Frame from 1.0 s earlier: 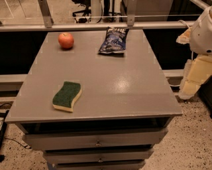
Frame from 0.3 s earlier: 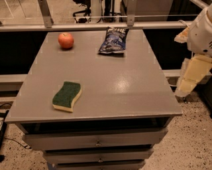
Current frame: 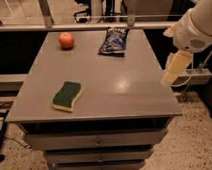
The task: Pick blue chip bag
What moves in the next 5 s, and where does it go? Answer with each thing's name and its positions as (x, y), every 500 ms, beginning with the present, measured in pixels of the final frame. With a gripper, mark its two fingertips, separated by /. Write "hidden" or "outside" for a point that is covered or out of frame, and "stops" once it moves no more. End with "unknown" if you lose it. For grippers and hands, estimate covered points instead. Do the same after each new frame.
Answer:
robot gripper: (165, 85)/(163, 80) (149, 76)/(148, 70) (139, 72)/(140, 66) (131, 67)/(132, 61) (122, 57)/(124, 51) (112, 50)/(114, 43) (105, 47)/(109, 40) (104, 49)/(107, 41) (102, 50)/(106, 42) (104, 47)/(107, 42) (107, 44)/(108, 41)

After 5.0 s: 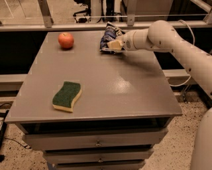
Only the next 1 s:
blue chip bag: (113, 39) (116, 32) (115, 26)
robot gripper: (107, 44)/(108, 41) (111, 37)/(112, 34) (110, 31)/(111, 28)

